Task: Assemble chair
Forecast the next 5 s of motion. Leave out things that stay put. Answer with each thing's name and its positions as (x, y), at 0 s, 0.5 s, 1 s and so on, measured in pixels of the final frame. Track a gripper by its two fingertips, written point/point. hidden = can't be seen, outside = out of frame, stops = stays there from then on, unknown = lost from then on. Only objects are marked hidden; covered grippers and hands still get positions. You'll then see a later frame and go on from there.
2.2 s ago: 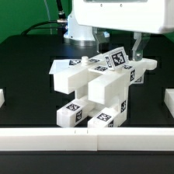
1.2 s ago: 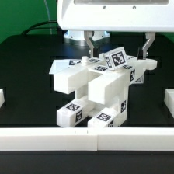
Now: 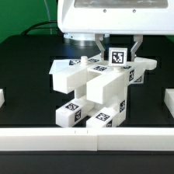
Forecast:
white cube nut with marker tags: (118, 57) (115, 58) (112, 58) (113, 58) (115, 59) (116, 59) (116, 59) (116, 59) (116, 59) (116, 59) (113, 59)
gripper: (110, 59)/(126, 60) (109, 59)/(125, 61) (107, 60)/(119, 62) (110, 60)/(118, 62) (113, 59)/(117, 63) (114, 58)/(117, 64) (109, 58)/(123, 65) (100, 57)/(129, 63) (97, 58)/(134, 62) (95, 60)/(133, 62) (106, 61)/(122, 61)

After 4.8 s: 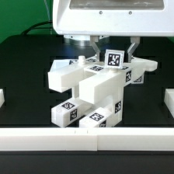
white cube nut with marker tags: (114, 59) (111, 59) (108, 60) (107, 60) (109, 60) (110, 61) (109, 61) stops
gripper: (102, 61)/(126, 61) (104, 61)/(121, 61) (104, 61)/(118, 62) (104, 61)/(114, 63) (107, 61)/(113, 64) (109, 62)/(109, 65) (111, 62)/(107, 66) (110, 60)/(105, 68) (102, 61)/(113, 67) (88, 59)/(118, 65) (87, 61)/(123, 64)

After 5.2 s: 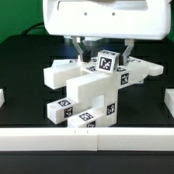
white cube nut with marker tags: (108, 62) (104, 61) (104, 61) (105, 61) (106, 61) (109, 62) (112, 62) (116, 62) (117, 62) stops
white partly assembled chair: (96, 86) (94, 86) (94, 86) (94, 86) (95, 86) (96, 86) (99, 87) (102, 87) stops
gripper: (89, 61)/(120, 64) (96, 62)/(112, 63) (98, 62)/(111, 64) (100, 61)/(110, 65) (103, 61)/(109, 66) (107, 61)/(109, 66) (113, 61)/(110, 66) (120, 61)/(112, 66) (119, 58)/(108, 70) (112, 58)/(115, 70) (104, 58)/(124, 68)

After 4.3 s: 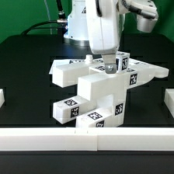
white cube nut with marker tags: (117, 62) (117, 62) (117, 62) (117, 62) (117, 62) (117, 62) (116, 63) (116, 64) (117, 64) (119, 64) (121, 64)
white partly assembled chair: (103, 87) (103, 87) (103, 87) (103, 87) (103, 87) (103, 87) (103, 87) (103, 88) (104, 88) (106, 88) (108, 88)
gripper: (115, 58)/(112, 70) (106, 57)/(122, 69) (102, 59)/(128, 67) (100, 60)/(134, 64) (108, 61)/(123, 63) (110, 61)/(122, 64) (111, 61)/(119, 66) (112, 62)/(116, 67) (116, 62)/(115, 67) (121, 62)/(115, 67) (125, 62)/(118, 67)

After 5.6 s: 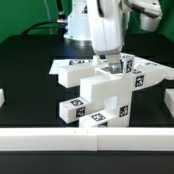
white cube nut with marker tags: (122, 64) (122, 64) (122, 64) (122, 64) (121, 64) (121, 64) (121, 65) (119, 66) (122, 66) (126, 65) (133, 65)
white partly assembled chair: (109, 88) (109, 88) (109, 88) (109, 88) (109, 88) (110, 87) (109, 88) (108, 89) (110, 88) (113, 88) (116, 88)
gripper: (119, 57)/(117, 70) (111, 57)/(124, 68) (105, 57)/(131, 65) (108, 58)/(140, 65) (117, 60)/(130, 63) (119, 60)/(129, 64) (122, 60)/(125, 65) (123, 62)/(121, 66) (128, 62)/(120, 67) (134, 61)/(126, 66) (136, 62)/(128, 67)

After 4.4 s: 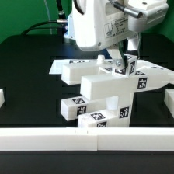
white cube nut with marker tags: (125, 66) (132, 65) (139, 65) (146, 64) (146, 64) (146, 64) (146, 64) (133, 66) (124, 67) (122, 68) (122, 68)
white partly assembled chair: (112, 88) (115, 88) (119, 88) (122, 88) (122, 88) (122, 88) (122, 88) (117, 89) (113, 89) stops
gripper: (132, 61)/(124, 66) (136, 62)/(128, 67) (136, 60)/(123, 70) (130, 60)/(129, 70) (126, 59)/(131, 68) (125, 56)/(131, 64) (103, 52)/(111, 58) (94, 58)/(100, 66) (89, 65)/(94, 74) (90, 54)/(96, 61) (88, 52)/(101, 57)

